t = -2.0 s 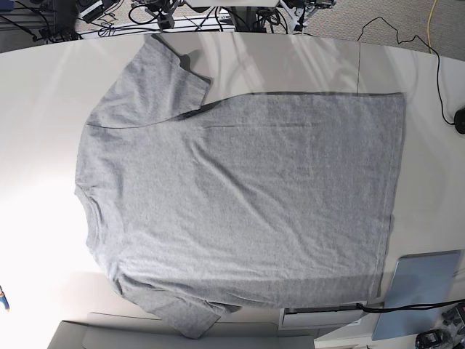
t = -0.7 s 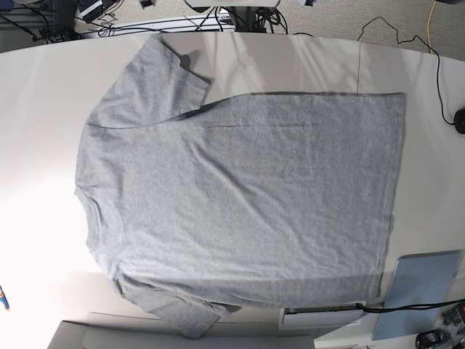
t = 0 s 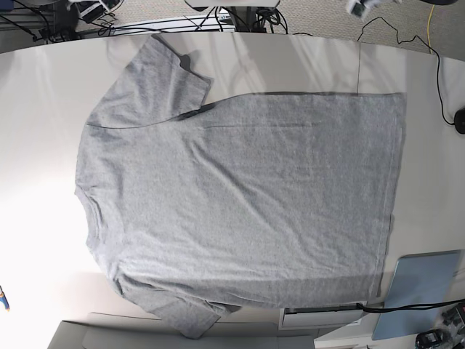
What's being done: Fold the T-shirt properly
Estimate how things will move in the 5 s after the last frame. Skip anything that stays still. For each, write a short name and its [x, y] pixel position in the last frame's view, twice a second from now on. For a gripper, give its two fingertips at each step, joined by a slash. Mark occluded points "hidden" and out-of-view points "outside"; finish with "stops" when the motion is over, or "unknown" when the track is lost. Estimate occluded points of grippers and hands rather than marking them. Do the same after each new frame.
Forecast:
grey T-shirt: [232, 193] [232, 193] [232, 193] [232, 193] [232, 194] [232, 194] [232, 194] [232, 194] [232, 195] [229, 193] [228, 179]
robot's left gripper: [354, 6]/[342, 0] [388, 82]/[367, 62] [397, 110]/[380, 87] [405, 122]/[387, 99] [397, 130]/[384, 112] [386, 112]/[385, 110] [386, 112]/[385, 111] [386, 112]/[385, 111] [386, 112]/[385, 111] [388, 112]/[387, 111] [393, 74]/[392, 73]
robot's right gripper: outside [100, 39]/[86, 53] [97, 46]/[82, 63] [100, 54]/[86, 72] [100, 57]/[86, 75] [100, 63]/[91, 82] [113, 66]/[107, 85] [121, 69]/[118, 88] [128, 86]/[126, 102] [112, 90]/[111, 91] [104, 57]/[103, 59]

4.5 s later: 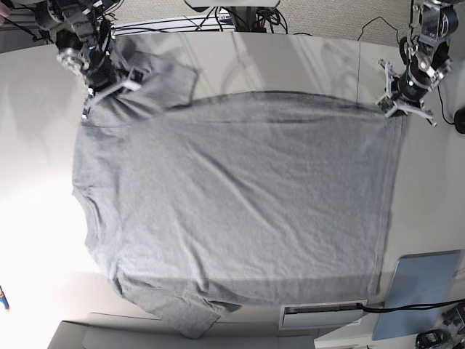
grey T-shirt: [229, 193] [228, 179] [227, 165] [227, 169] [230, 182] [233, 188] stops
robot's left gripper: [388, 112]/[387, 111] [393, 74]/[392, 73] [399, 65]/[398, 64] [405, 94]/[404, 93] [404, 117]/[403, 116] [406, 129]/[405, 128] [407, 134]/[405, 133] [408, 144]/[406, 143] [407, 150]/[406, 150] [417, 156]/[397, 144] [402, 146]/[400, 145]
robot's right gripper: [112, 90]/[111, 91] [104, 57]/[103, 59] [102, 45]/[102, 47] [93, 91]/[93, 92] [95, 130]/[94, 131] [104, 158]/[103, 159] [100, 174]/[99, 175] [106, 174]/[105, 176] [105, 174]/[104, 175] [109, 169]/[101, 181] [100, 171]/[99, 171]

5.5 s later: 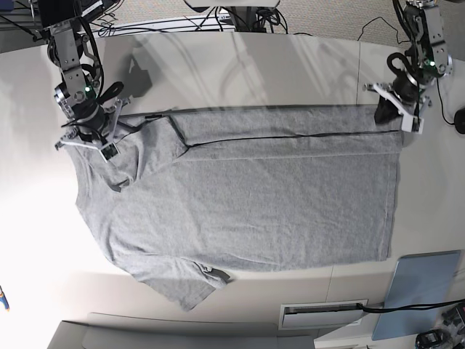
grey T-shirt: [233, 191] [234, 171] [232, 140] [232, 136] stops
robot's left gripper: [380, 123]/[380, 123] [384, 88]/[384, 88] [393, 57]/[393, 57] [392, 56]/[392, 56] [399, 46]/[398, 46] [435, 127]/[417, 123] [418, 189]/[400, 188] [415, 206]/[399, 208] [408, 202]/[392, 204] [390, 201]/[380, 201] [383, 202]/[381, 202]
robot's right gripper: [103, 139]/[103, 139] [107, 97]/[107, 97] [102, 59]/[101, 59] [100, 53]/[100, 53] [93, 53]/[93, 54] [71, 107]/[69, 108] [104, 145]/[87, 153] [111, 146]/[95, 153] [111, 144]/[95, 151] [110, 156]/[94, 163] [102, 195]/[88, 200]

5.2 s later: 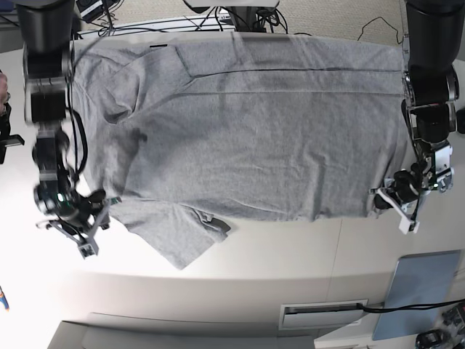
grey T-shirt: [231, 132] [231, 132] [231, 132] [233, 132] [234, 129] [232, 119] [229, 104] [229, 99] stops
robot's left gripper: [380, 203]/[378, 203] [377, 204]/[375, 204] [376, 203]/[374, 203] [385, 197]/[383, 197] [385, 216]/[383, 216] [384, 167]/[382, 166] [381, 135]/[380, 134] [383, 129]/[381, 128] [395, 130]/[394, 129] [397, 116]/[395, 115] [406, 118]/[386, 113]
robot's right gripper: [109, 219]/[95, 224] [134, 217]/[122, 221] [132, 213]/[131, 213] [121, 226]/[120, 227] [102, 219]/[101, 220] [89, 168]/[87, 169] [82, 120]/[81, 120] [81, 101]/[80, 101] [79, 100]/[78, 100] [79, 99]/[78, 100] [82, 96]/[77, 98]

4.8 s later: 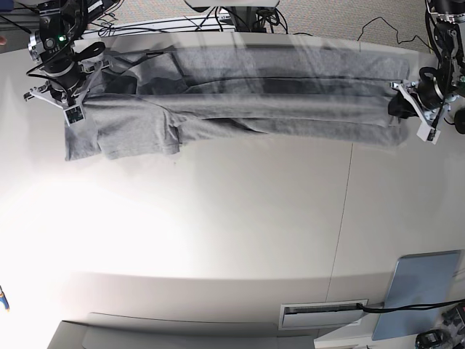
grey T-shirt: [230, 97] [229, 96] [229, 96] [230, 96] [231, 95] [234, 96] [240, 98] [221, 100] [209, 97] stops
robot's left gripper: [399, 117]/[393, 115] [406, 118]/[386, 113] [407, 120]/[387, 114] [414, 115]/[391, 112] [394, 104]/[381, 103] [409, 121]/[406, 121] [363, 119]/[359, 117] [315, 119]/[312, 117] [254, 102]/[249, 100] [253, 112]/[233, 99] [268, 123]/[245, 108]
robot's right gripper: [79, 99]/[78, 100] [87, 95]/[74, 102] [87, 124]/[72, 130] stops

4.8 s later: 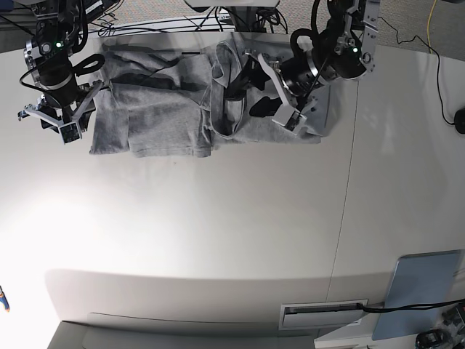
robot's left gripper: [254, 115]/[231, 100] [261, 106]/[250, 100] [208, 91]/[208, 90] [237, 120]/[224, 110] [233, 115]/[220, 105] [213, 137]/[209, 135] [228, 143]/[214, 133] [224, 137]/[223, 136] [214, 149]/[213, 149] [216, 150]/[194, 134] [253, 127]/[232, 111]
robot's right gripper: [86, 123]/[71, 128] [85, 124]/[70, 129] [81, 123]/[66, 128] [41, 118]/[27, 120] [38, 111]/[24, 113] [38, 111]/[24, 113] [38, 111]/[24, 113] [38, 111]/[24, 113] [38, 111]/[24, 113] [39, 111]/[25, 112] [75, 103]/[55, 105]

